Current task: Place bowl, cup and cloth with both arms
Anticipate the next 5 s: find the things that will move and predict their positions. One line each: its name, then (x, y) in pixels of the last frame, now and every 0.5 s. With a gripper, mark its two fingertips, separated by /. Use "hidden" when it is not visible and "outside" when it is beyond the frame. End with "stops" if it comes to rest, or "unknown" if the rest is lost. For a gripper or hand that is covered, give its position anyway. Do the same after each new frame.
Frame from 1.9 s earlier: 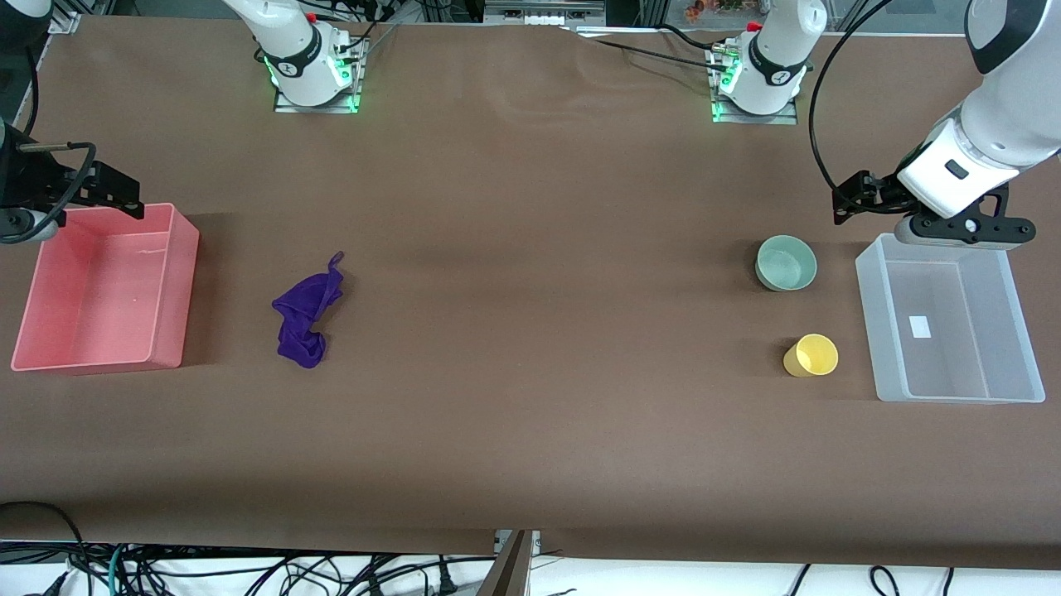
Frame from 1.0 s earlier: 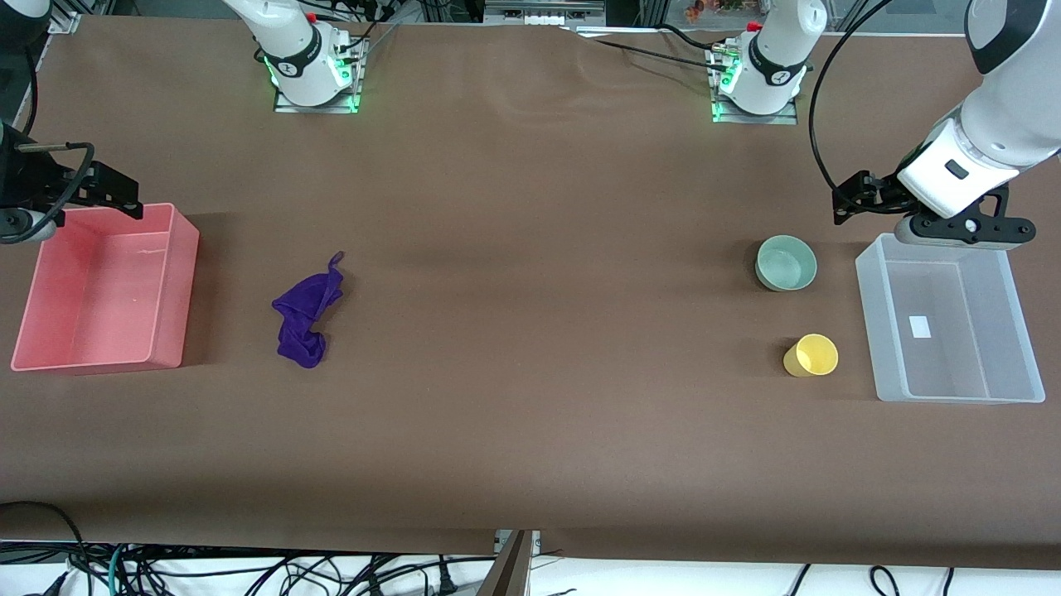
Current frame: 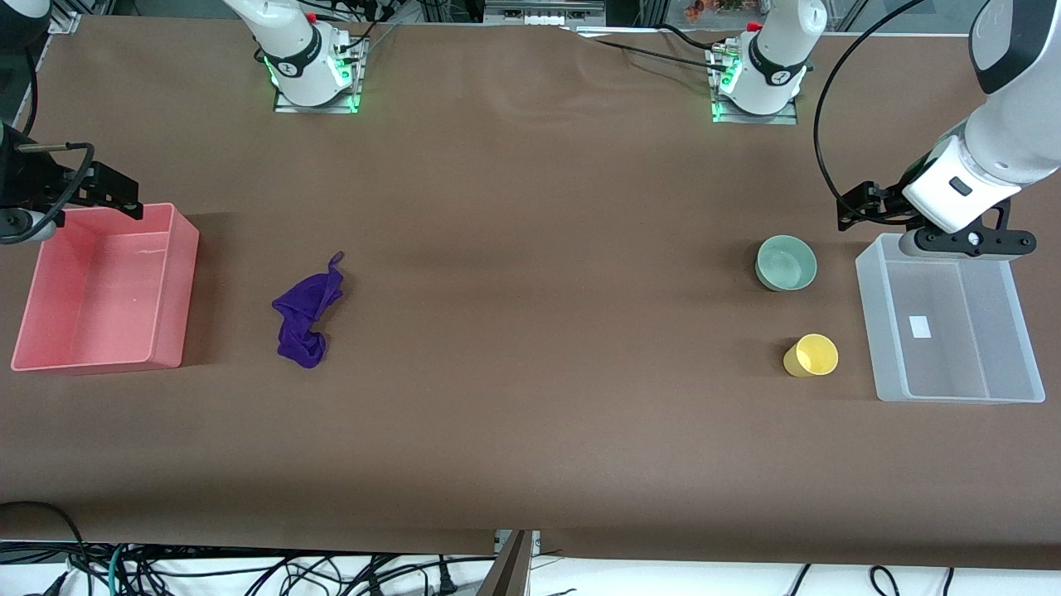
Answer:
purple cloth: (308, 311) (308, 311) (308, 311) (308, 311) (309, 311) (311, 310) (313, 309) (304, 306) (210, 276) (104, 239) (119, 247)
green bowl: (786, 263) (786, 263) (786, 263) (786, 263) (789, 263) (802, 262) (815, 261) (844, 259) (911, 265) (930, 295) (921, 310)
robot's left gripper: (843, 224)/(904, 227) (844, 226)/(904, 227) (830, 270)/(887, 272) (805, 274)/(851, 287) (794, 269)/(828, 295) (794, 277)/(805, 287) (809, 289)/(811, 290) (860, 281)/(861, 282) (942, 284)/(943, 285) (948, 322)/(949, 323) (945, 325)/(965, 341)
robot's right gripper: (65, 220)/(137, 213) (66, 221)/(137, 214) (67, 221)/(138, 214) (113, 243)/(176, 236) (213, 289)/(262, 289) (267, 319)/(310, 320) (287, 325)/(324, 326) (304, 323)/(309, 323) (198, 284)/(201, 284) (66, 237)/(70, 236) (108, 260)/(110, 260)

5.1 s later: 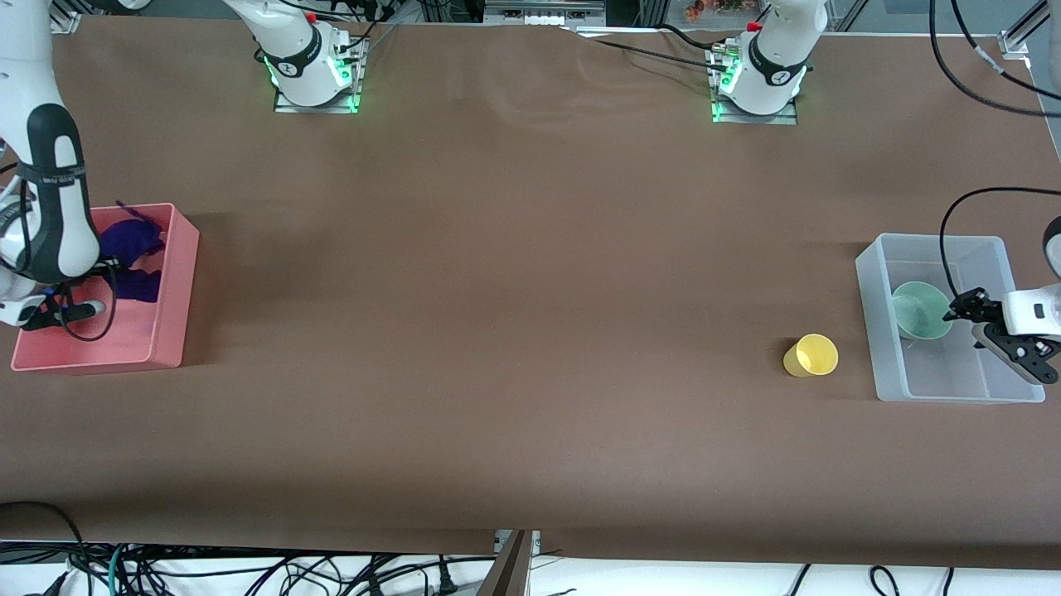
purple cloth: (131, 253) (134, 268) (133, 276) stops
yellow cup: (811, 356) (811, 356) (811, 356) (811, 356) (820, 345) (919, 294) (940, 296) (936, 304) (930, 303) stops
robot's left gripper: (947, 318)/(976, 341) (881, 322)/(931, 341) (830, 347)/(875, 353) (812, 350)/(834, 353) (832, 347)/(834, 348) (931, 290)/(933, 290) (974, 302)/(976, 303) (950, 307)/(951, 308) (945, 308)/(963, 313) (952, 287)/(1009, 308) (920, 240)/(983, 262)
robot's right gripper: (117, 268)/(120, 267) (127, 282)/(130, 281) (92, 297)/(121, 291) (87, 284)/(140, 275) (107, 266)/(167, 256) (62, 247)/(131, 237) (38, 242)/(109, 235) (57, 232)/(126, 230) stops

